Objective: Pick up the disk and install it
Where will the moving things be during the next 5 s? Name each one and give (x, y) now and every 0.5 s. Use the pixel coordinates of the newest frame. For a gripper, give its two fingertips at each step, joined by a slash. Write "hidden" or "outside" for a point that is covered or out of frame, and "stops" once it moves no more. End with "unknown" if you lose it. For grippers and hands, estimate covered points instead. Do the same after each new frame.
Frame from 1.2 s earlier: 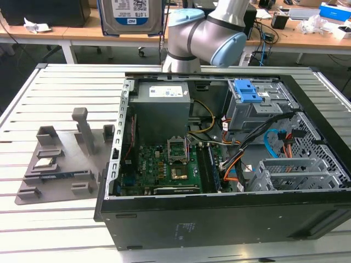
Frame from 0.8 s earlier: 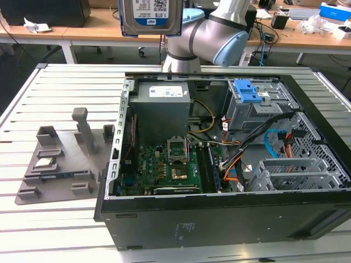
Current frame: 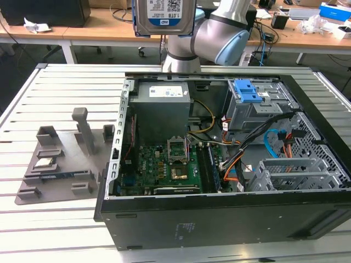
hard disk in blue caddy: (164, 12) (170, 12) (176, 12) (182, 12) (188, 13) (194, 13) (200, 13) (206, 13) (211, 13) (215, 13) (220, 13)

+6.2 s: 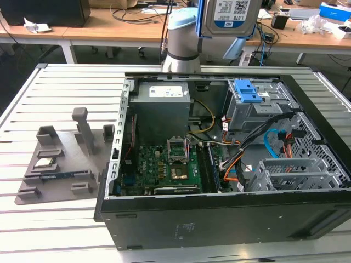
hard disk in blue caddy: (230, 13) (236, 13) (241, 13) (248, 13) (254, 14) (259, 14) (265, 14) (270, 14) (274, 16) (277, 17) (282, 20)

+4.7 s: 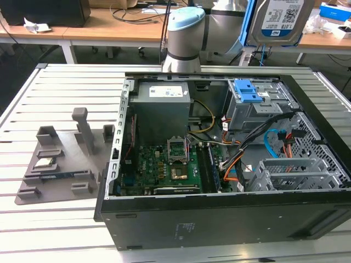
hard disk in blue caddy: (279, 18) (285, 21) (290, 24) (294, 26) (298, 28) (302, 30) (305, 32) (309, 35) (312, 37) (318, 42) (321, 47)
gripper: outside outside outside outside outside outside/(306, 3) outside/(310, 6) (303, 3)/(316, 10) (309, 7)/(322, 15) (314, 11)/(329, 20) (320, 16)/(336, 25)

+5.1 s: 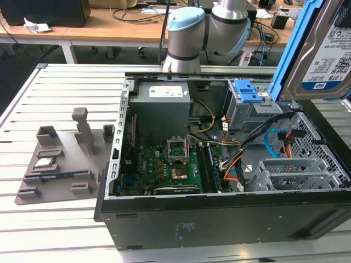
hard disk in blue caddy: (321, 48) (324, 53) (327, 58) (330, 65) (332, 72) (334, 82) (335, 93) (336, 105) (337, 113) (337, 120) (336, 122)
gripper: (322, 17)/(338, 27) (327, 21)/(344, 32) (332, 25)/(350, 36) (338, 29)/outside (345, 35)/outside outside outside outside outside outside outside

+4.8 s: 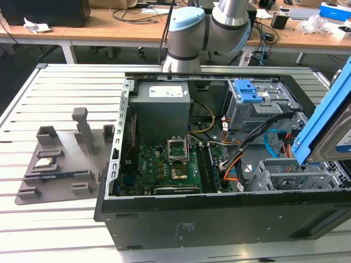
hard disk in blue caddy: (336, 122) (336, 122) (335, 124) (333, 126) (331, 116) (329, 105) (327, 95) (326, 94) (323, 95) (320, 98) (318, 100)
gripper: outside outside outside outside (347, 90)/outside (337, 83)/outside (328, 78)/(344, 91) (323, 77)/(338, 90) (320, 79)/(335, 91) (317, 82)/(331, 94) (313, 87)/(326, 99)

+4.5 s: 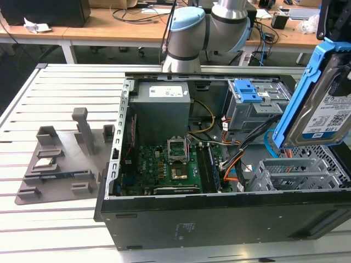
hard disk in blue caddy: (320, 98) (318, 100) (316, 103) (314, 105) (309, 101) (308, 98) (307, 98) (308, 101) (309, 103) stops
gripper: (317, 82)/(331, 94) (313, 87)/(326, 99) (309, 93)/(320, 105) (309, 94)/(320, 106) (305, 88)/(314, 100) (304, 86)/(312, 99) (305, 87)/(312, 99) (306, 90)/(313, 103) stops

